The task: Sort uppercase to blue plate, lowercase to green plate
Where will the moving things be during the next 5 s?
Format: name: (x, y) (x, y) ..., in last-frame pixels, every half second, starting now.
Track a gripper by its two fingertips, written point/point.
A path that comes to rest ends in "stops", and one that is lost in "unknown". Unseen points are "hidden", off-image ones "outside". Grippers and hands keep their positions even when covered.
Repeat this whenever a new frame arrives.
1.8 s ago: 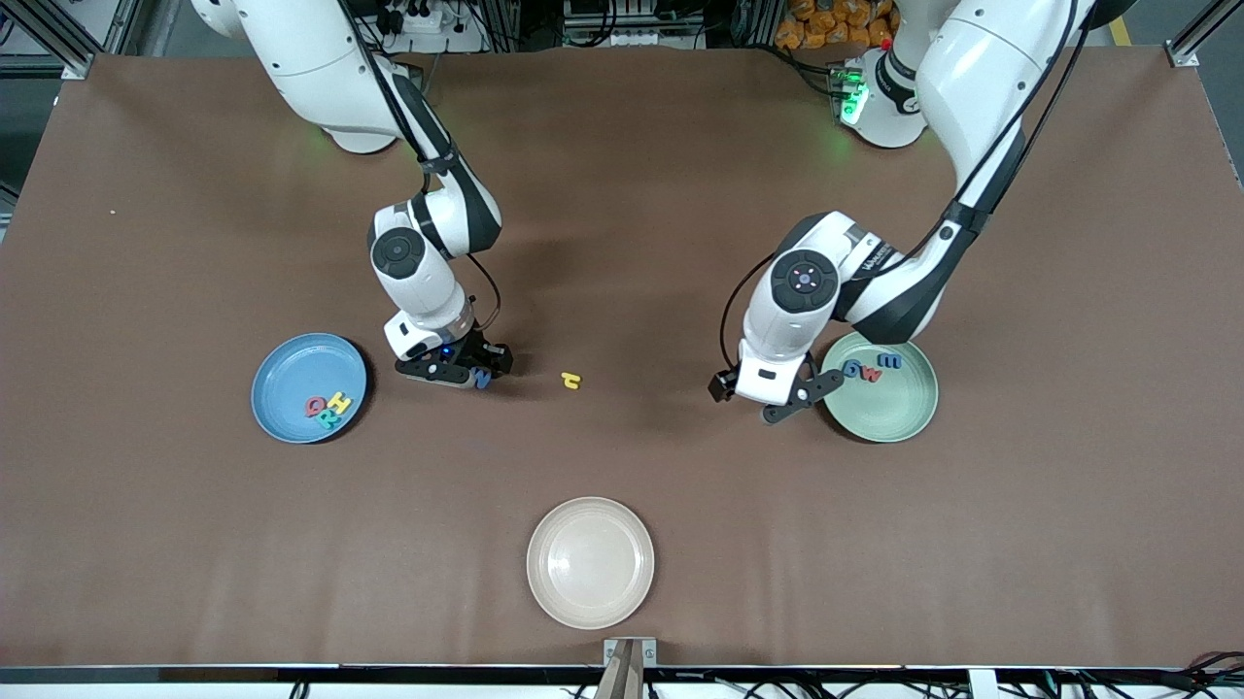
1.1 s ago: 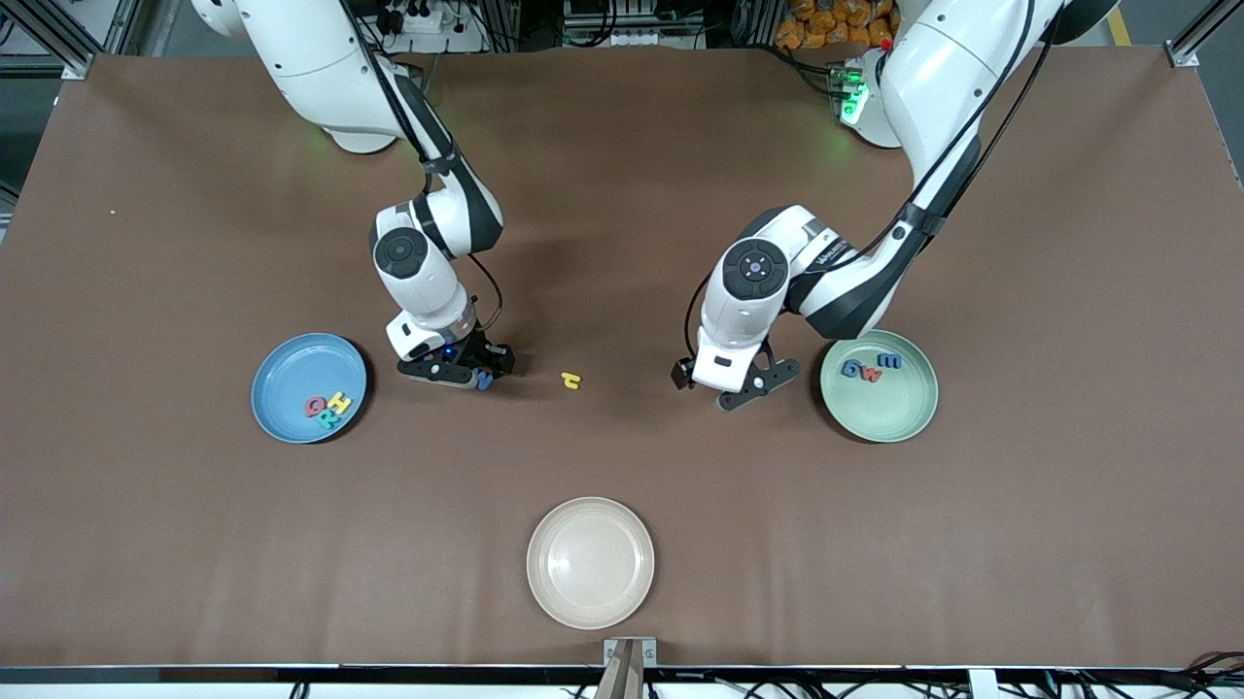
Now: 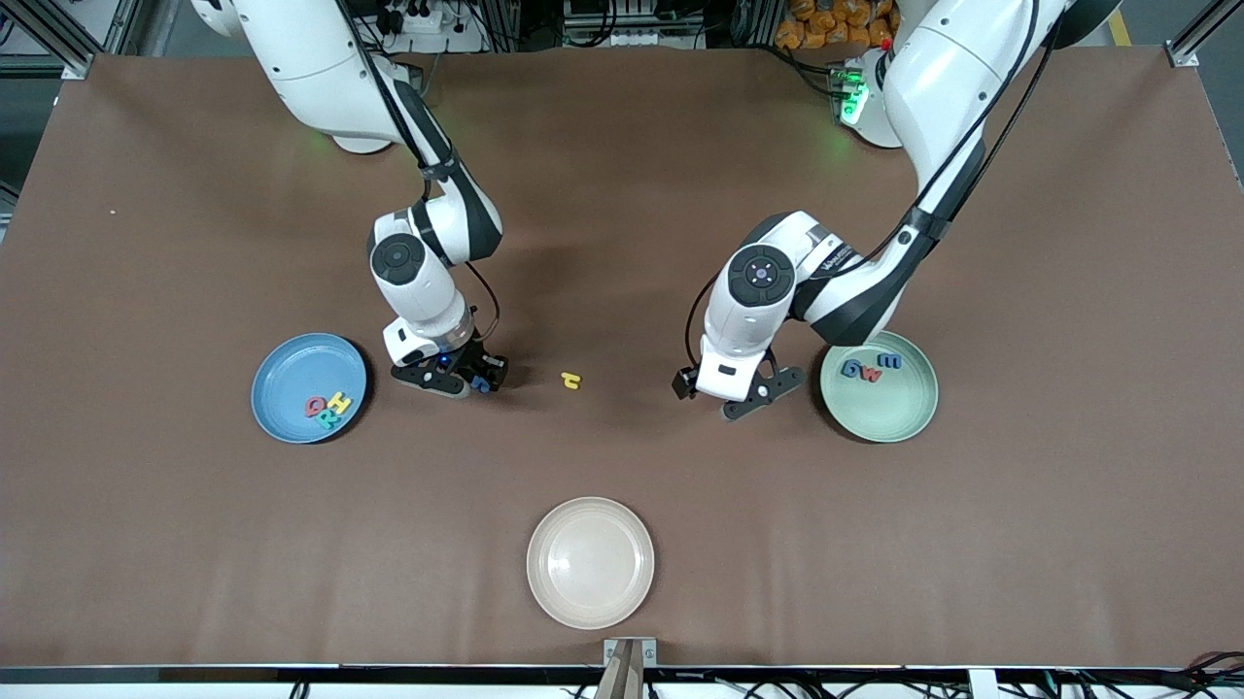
blue letter W: (480, 384) (480, 384) (480, 384) (480, 384) (477, 383) (471, 382) (394, 394) (347, 395) (319, 391) (298, 388) (302, 388)
robot's left gripper: (691, 394)/(737, 369) (691, 394)/(736, 369) (690, 396)/(736, 371) (689, 404)/(732, 375) (657, 399)/(694, 363) (631, 393)/(661, 353) (627, 393)/(647, 347) (611, 383)/(626, 337) (600, 395)/(614, 348) (591, 408)/(598, 360) (582, 415)/(582, 365)
robot's right gripper: (473, 380)/(496, 386) (474, 381)/(496, 386) (474, 382)/(496, 386) (473, 381)/(494, 385) (469, 376)/(490, 380) (463, 376)/(485, 379) (406, 382)/(430, 383) (326, 392)/(351, 389) (282, 395)/(306, 389) (286, 391)/(313, 384) (276, 389)/(315, 379)

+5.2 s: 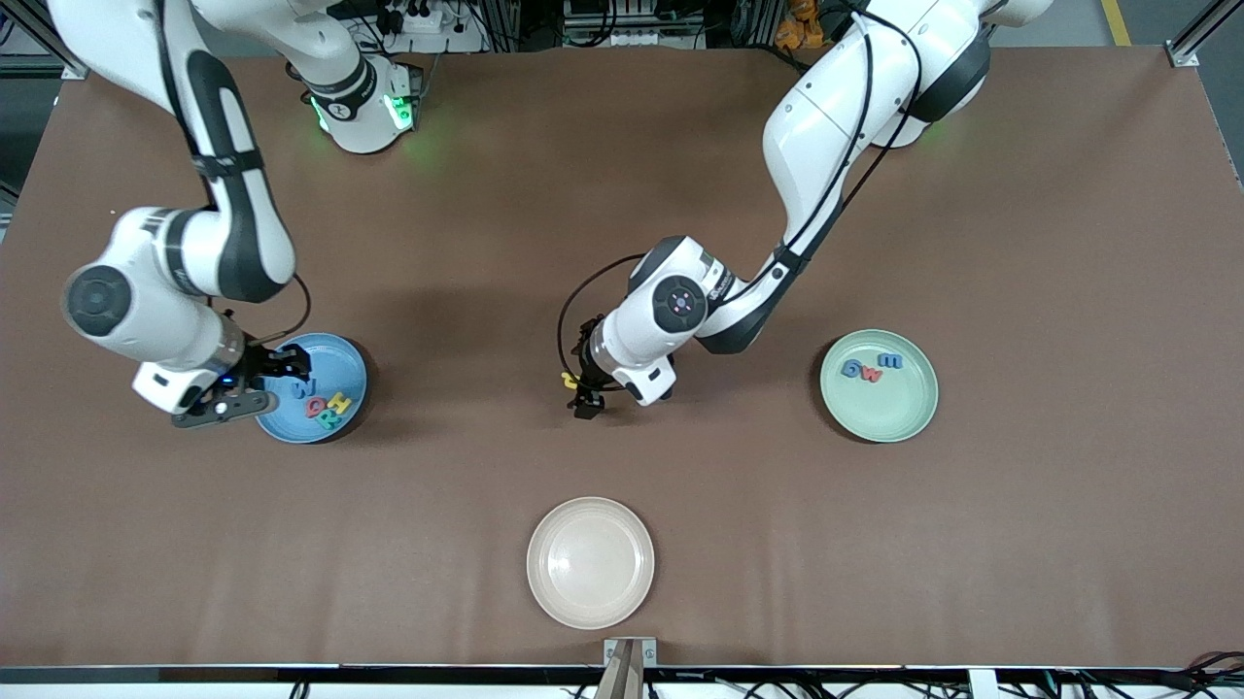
yellow letter h: (570, 381) (570, 381) (570, 381) (570, 381) (568, 377) (571, 373) (581, 371) (627, 375) (709, 362) (829, 346) (872, 376)
robot's left gripper: (572, 407)/(575, 357) (569, 402)/(577, 354) (572, 399)/(581, 352) (569, 392)/(578, 346) (565, 386)/(574, 351) (565, 376)/(569, 363) (574, 380)/(577, 367) (613, 391)/(616, 378) (703, 372)/(707, 359) (823, 357)/(829, 344) (881, 369)/(889, 354)
robot's right gripper: (265, 385)/(306, 376) (209, 386)/(256, 377) (165, 375)/(213, 365) (140, 351)/(190, 341) (105, 309)/(157, 299) (79, 257)/(141, 248) (73, 228)/(142, 220) (93, 238)/(159, 230) (104, 231)/(169, 223) (93, 245)/(171, 242) (84, 266)/(165, 260)

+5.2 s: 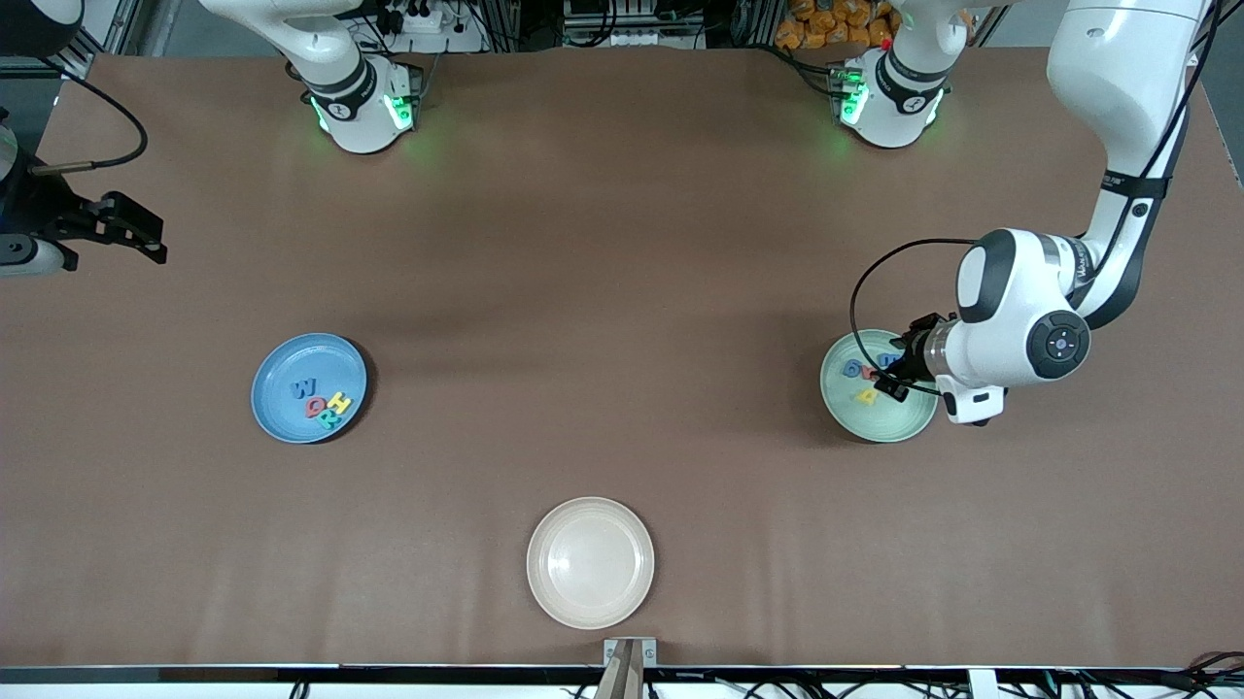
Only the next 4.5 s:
robot's left gripper: (877, 376)/(893, 347) (905, 409)/(937, 364) (909, 427)/(951, 385) (900, 365)/(956, 338) (935, 325)/(998, 309) (979, 306)/(1054, 296) (994, 256)/(1076, 250) (1006, 239)/(1093, 236) stops
robot's right gripper: (81, 264)/(162, 257) (81, 264)/(162, 257) (80, 264)/(161, 257) (79, 263)/(160, 256) (69, 255)/(151, 249) (63, 234)/(145, 229) (32, 197)/(119, 192) stops

